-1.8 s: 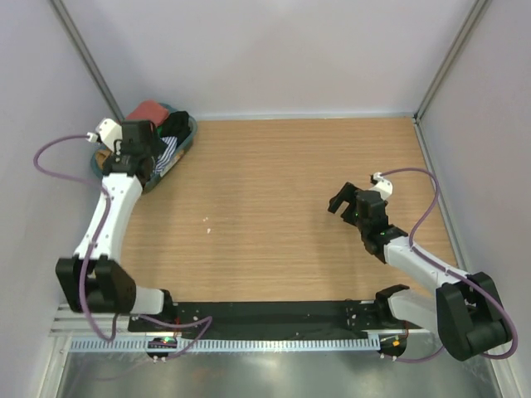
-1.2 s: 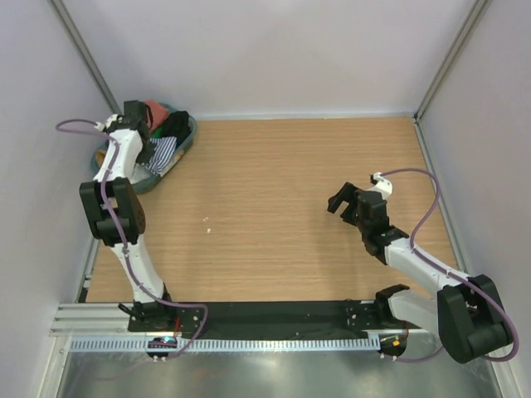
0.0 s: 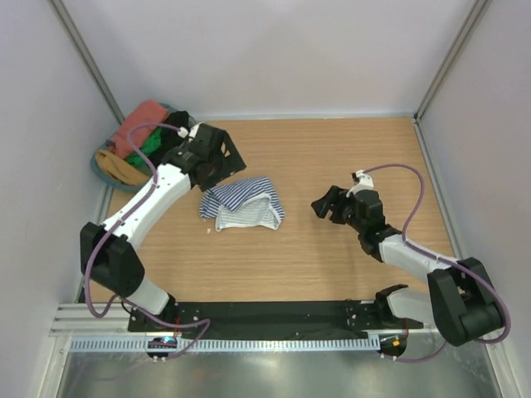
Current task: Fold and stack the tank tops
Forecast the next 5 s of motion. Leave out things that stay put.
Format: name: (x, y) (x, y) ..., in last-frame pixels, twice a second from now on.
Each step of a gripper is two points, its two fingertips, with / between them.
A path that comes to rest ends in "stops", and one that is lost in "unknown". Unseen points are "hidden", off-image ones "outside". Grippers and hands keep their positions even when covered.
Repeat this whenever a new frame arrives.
blue and white striped tank top: (243, 203) (243, 203) (243, 203) (254, 207) (265, 211) (310, 229) (313, 230) (308, 215) (302, 210) (295, 216) (291, 220)
robot's left gripper: (216, 182)/(242, 167) (171, 199)/(193, 178) (156, 215)/(175, 192) (159, 215)/(178, 193) (188, 214)/(210, 198) (221, 214)/(247, 208) (253, 227)/(278, 230) (277, 227)/(279, 228) (254, 204)/(254, 204) (242, 215)/(243, 215) (222, 198)/(243, 198)
robot's right gripper: (312, 204)/(330, 207) (253, 225)/(267, 217) (208, 230)/(225, 221) (241, 226)/(241, 226) (284, 197)/(284, 197) (327, 179)/(327, 179) (328, 181)/(329, 181) (343, 158)/(343, 158) (366, 172)/(366, 172) (356, 164)/(356, 164) (336, 171)/(349, 174)

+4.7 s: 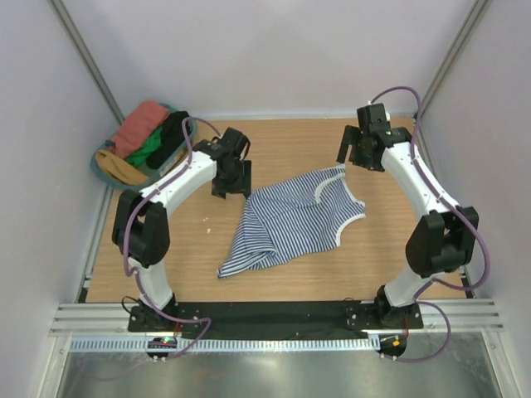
blue and white striped tank top: (291, 220) (291, 220) (291, 220) (291, 220) (290, 221) (281, 222) (276, 222) stops
robot's left gripper: (228, 198)/(248, 198) (224, 212)/(245, 212) (235, 236)/(256, 236) (241, 239)/(261, 239) (253, 239)/(254, 239) (208, 196)/(208, 196) (190, 200)/(210, 198) (206, 219)/(220, 215) (202, 220)/(214, 216) (205, 219)/(215, 216) (207, 220)/(208, 220)
robot's right gripper: (342, 162)/(367, 167) (325, 179)/(338, 183) (315, 192)/(326, 196) (310, 197)/(317, 200) (315, 201)/(315, 201) (321, 198)/(321, 198) (321, 196)/(321, 196) stops

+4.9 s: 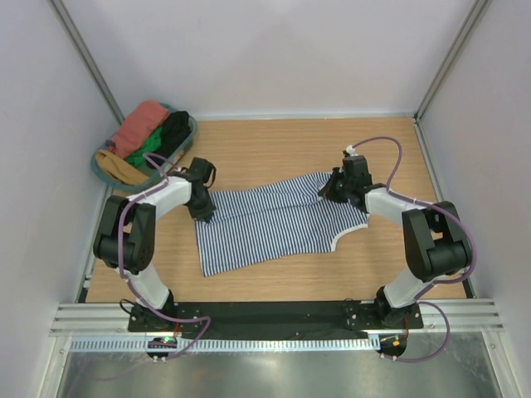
blue and white striped tank top: (276, 223) (275, 221) (285, 191) (278, 175) (291, 228) (284, 220) (282, 213) stops
robot's left gripper: (208, 220)/(208, 220) (210, 199)/(210, 199) (198, 158)/(198, 158) (172, 166)/(173, 166) (190, 169)/(190, 169) (213, 161)/(221, 152) (199, 177)/(219, 160) (200, 215)/(220, 201) (209, 213)/(228, 200) (214, 212)/(232, 201) (218, 212)/(236, 203)
robot's right gripper: (320, 194)/(320, 194) (320, 183)/(320, 183) (330, 125)/(330, 125) (381, 149)/(381, 149) (364, 155)/(364, 155) (317, 142)/(331, 149) (337, 157)/(354, 165) (352, 183)/(372, 196) (337, 174)/(351, 189) (349, 173)/(355, 177) (335, 180)/(349, 187)

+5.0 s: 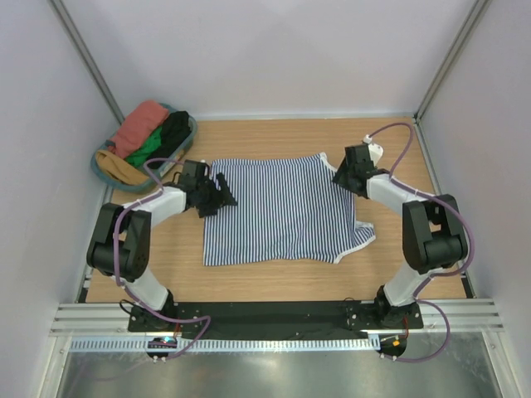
robot's right gripper: (339, 180)/(353, 187) (346, 189)/(356, 194) (327, 188)/(332, 188) (316, 190)/(329, 189) (308, 195)/(310, 194) (295, 195)/(311, 192) (320, 177)/(339, 182) (325, 172)/(339, 181) (337, 182)/(339, 183) (363, 167)/(366, 170) (370, 171)/(382, 182)

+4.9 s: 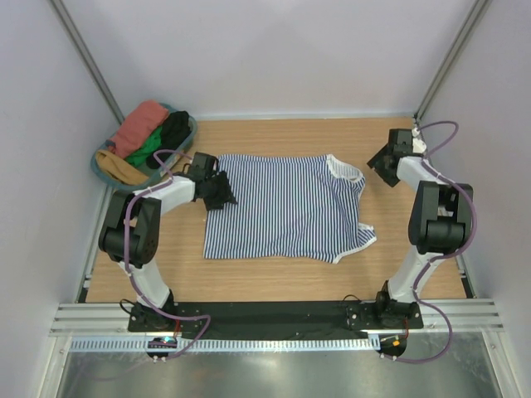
blue and white striped tank top: (286, 206) (286, 206) (287, 205) (286, 205) (284, 206) (283, 206) (283, 206) (284, 200) (290, 177) stops
robot's left gripper: (223, 208)/(235, 202) (223, 208)/(235, 202) (223, 208)/(235, 202) (223, 208)/(235, 202) (211, 216)/(230, 207) (195, 224)/(217, 213) (196, 237)/(214, 227) (211, 220)/(212, 220) (204, 200)/(220, 190) (207, 236)/(223, 227) (206, 244)/(220, 236)
robot's right gripper: (372, 168)/(385, 180) (359, 175)/(372, 185) (366, 175)/(366, 175) (377, 166)/(383, 173) (365, 174)/(380, 186) (342, 195)/(359, 205) (343, 216)/(357, 225) (350, 208)/(350, 208) (350, 173)/(366, 184) (345, 212)/(358, 218) (338, 223)/(351, 229)

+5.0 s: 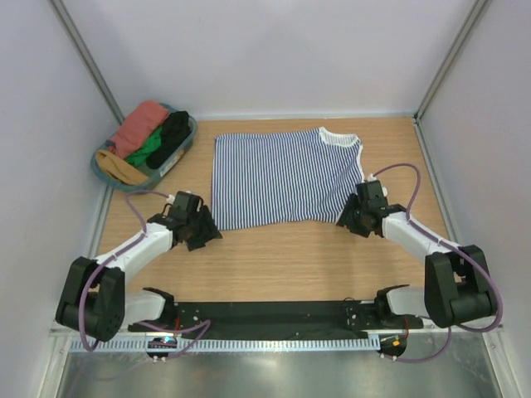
robot's left gripper: (206, 244)/(221, 236) (209, 238)/(221, 232) (210, 237)/(221, 231) (216, 227)/(216, 227) (215, 217)/(215, 217) (214, 235)/(214, 235) (218, 221)/(218, 221) (215, 192)/(215, 192) (221, 179)/(221, 179) (208, 190)/(222, 180) (208, 210)/(223, 201)
robot's right gripper: (338, 224)/(351, 230) (335, 216)/(337, 217) (335, 216)/(335, 216) (334, 217)/(334, 217) (345, 219)/(345, 219) (345, 232)/(345, 232) (342, 213)/(342, 213) (337, 190)/(337, 190) (334, 179)/(335, 180) (337, 181)/(351, 186) (340, 197)/(356, 203)

